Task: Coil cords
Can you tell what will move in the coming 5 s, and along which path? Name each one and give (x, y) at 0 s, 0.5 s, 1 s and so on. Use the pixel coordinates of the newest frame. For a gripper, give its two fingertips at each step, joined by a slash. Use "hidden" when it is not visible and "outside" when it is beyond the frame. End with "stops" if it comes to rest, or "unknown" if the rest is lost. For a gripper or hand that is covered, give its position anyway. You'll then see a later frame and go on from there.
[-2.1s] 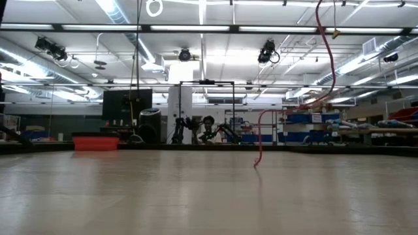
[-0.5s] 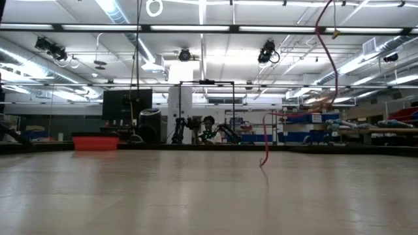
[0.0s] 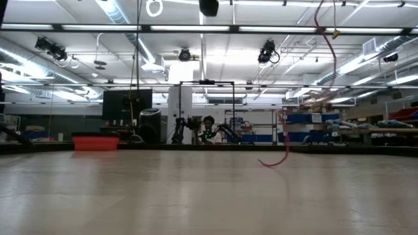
red wire: (314, 90) (304, 90) (305, 91) (286, 87) (254, 87) (228, 78) (231, 66) (259, 68) (283, 77) (286, 77) (274, 77)
black wire spool: hidden hidden hidden hidden hidden hidden hidden (278, 6) (270, 13) hidden hidden
robot's left gripper: outside outside (320, 0)/outside outside outside outside outside outside outside outside outside

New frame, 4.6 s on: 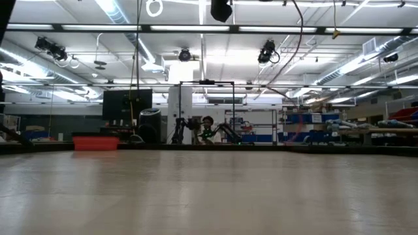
red wire: (287, 77) (271, 77) (255, 69) (238, 50) (231, 27) (235, 10) hidden hidden hidden hidden hidden
black wire spool: hidden hidden hidden hidden hidden hidden (265, 4) (255, 8) (254, 11) stops
robot's left gripper: outside outside (266, 9)/(271, 8) outside outside outside outside outside outside outside outside
robot's right gripper: outside outside outside outside outside outside outside outside outside (262, 4)/(262, 5) (263, 3)/(263, 3)

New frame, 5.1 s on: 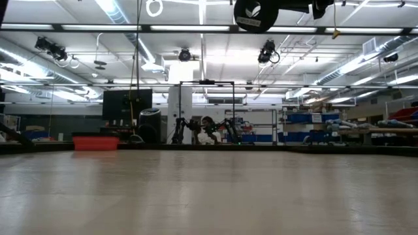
robot's right gripper: (263, 2)/(263, 3) outside outside outside outside outside outside outside outside outside outside

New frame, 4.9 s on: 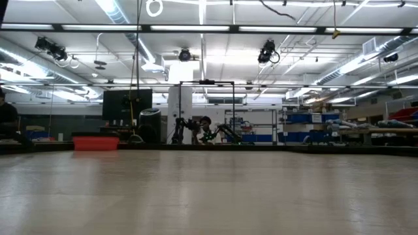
red wire: (276, 11) (247, 25) (247, 31) (241, 28) (230, 14) hidden hidden hidden hidden hidden hidden
black wire spool: hidden hidden hidden hidden hidden (279, 11) (273, 13) (270, 3) (265, 0) hidden hidden
robot's left gripper: outside (237, 10)/(237, 10) (249, 13)/(249, 13) (241, 9)/(241, 9) outside outside outside outside outside (285, 0)/(285, 0) (262, 22)/(262, 22)

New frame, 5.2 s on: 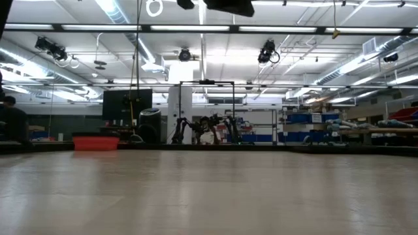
robot's left gripper: (253, 14)/(253, 14) outside outside outside outside outside outside outside outside outside outside

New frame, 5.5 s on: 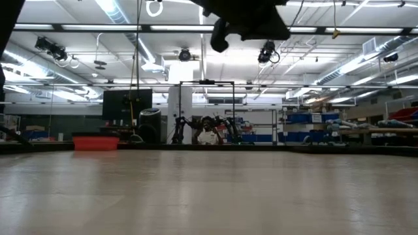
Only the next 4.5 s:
red wire: (297, 14) (277, 11) hidden hidden hidden hidden hidden hidden hidden hidden
black wire spool: hidden hidden (292, 2) (285, 10) (283, 10) (280, 8) (279, 24) (289, 63) (287, 110) (283, 135)
robot's left gripper: (290, 34)/(290, 34) (258, 25)/(258, 25) outside outside outside outside outside (298, 36)/(298, 36) (299, 79)/(299, 79) (301, 103)/(301, 103)
robot's right gripper: outside outside outside outside (290, 3)/(290, 3) (288, 2)/(288, 2) (287, 14)/(287, 14) (293, 49)/(293, 49) (288, 98)/(288, 98) (281, 123)/(281, 123)

